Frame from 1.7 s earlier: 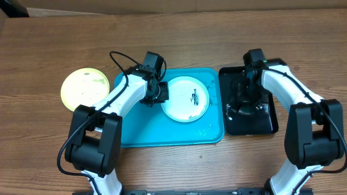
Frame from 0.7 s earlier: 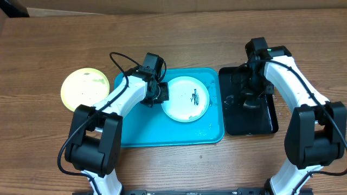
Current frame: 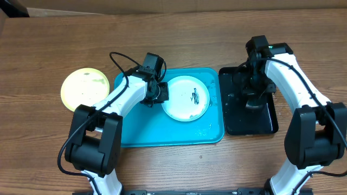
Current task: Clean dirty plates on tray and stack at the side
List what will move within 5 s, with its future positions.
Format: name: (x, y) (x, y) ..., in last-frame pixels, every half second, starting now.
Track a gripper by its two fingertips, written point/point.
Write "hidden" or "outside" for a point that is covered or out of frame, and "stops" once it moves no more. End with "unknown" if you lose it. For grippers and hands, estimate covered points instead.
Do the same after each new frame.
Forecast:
green sponge: (254, 100) (254, 99) (254, 99) (252, 104) (234, 103) (212, 100) (199, 99) (199, 100) (209, 95) (222, 89) (234, 86)
robot's right gripper: (253, 97)/(253, 97) (253, 96)/(253, 96) (253, 96)/(253, 96) (249, 102)/(249, 102) (236, 77)/(236, 77) (197, 87)/(198, 87) (200, 97)/(202, 96) (200, 96)/(201, 96) (192, 97)/(192, 97) (185, 93)/(185, 93) (242, 87)/(242, 87)

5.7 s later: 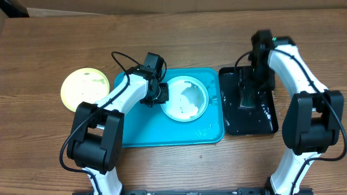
light blue plate: (184, 99) (184, 98) (183, 95) (194, 71) (230, 69) (255, 68) (251, 74) (246, 79) (222, 73) (119, 60) (77, 80)
robot's left gripper: (158, 101)/(163, 100) (160, 101)/(162, 101) (161, 96)/(161, 96) (167, 62)/(167, 62) (208, 65)/(208, 65) (245, 61)/(245, 61) (244, 58)/(244, 58) (234, 71)/(234, 71) (198, 64)/(198, 64) (87, 77)/(87, 77) (57, 95)/(57, 95)
robot's right gripper: (242, 88)/(261, 89) (284, 74)/(310, 85) (301, 73)/(326, 86) stops

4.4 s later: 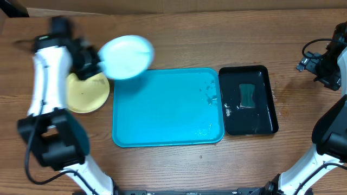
light blue plate: (125, 57) (76, 79) (80, 87) (84, 91) stops
robot's left gripper: (100, 72)/(100, 72) (57, 95)/(57, 95) (58, 99)/(58, 99) (70, 92)/(82, 78) (99, 80)/(116, 67) (93, 84)/(113, 72) stops
robot's right gripper: (301, 73)/(326, 86) (301, 73)/(326, 86) (301, 73)/(326, 86) (301, 73)/(326, 86) (301, 73)/(326, 86) (301, 73)/(326, 86) (297, 70)/(323, 83) (280, 40)/(316, 48) (302, 91)/outside (313, 119)/outside (267, 108)/(303, 97)

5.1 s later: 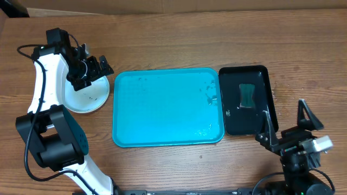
robot's left gripper: (91, 84)/(112, 72) (91, 84)/(112, 72) (91, 84)/(112, 72) (91, 84)/(112, 72) (91, 84)/(112, 72) (92, 84)/(112, 73) (105, 66)/(130, 60) (94, 61)/(127, 60) (89, 96)/(124, 97) (101, 113)/(131, 116) (82, 107)/(120, 117)
robot's right gripper: (262, 108)/(297, 98) (251, 108)/(280, 101) (248, 112)/(276, 108) (245, 114)/(274, 106) stops

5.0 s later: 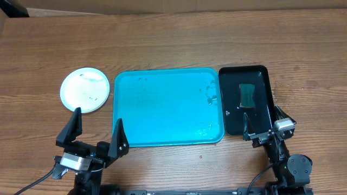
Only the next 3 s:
robot's left gripper: (82, 107)/(120, 117) (93, 106)/(123, 109) (90, 118)/(117, 113) (92, 117)/(121, 114) stops

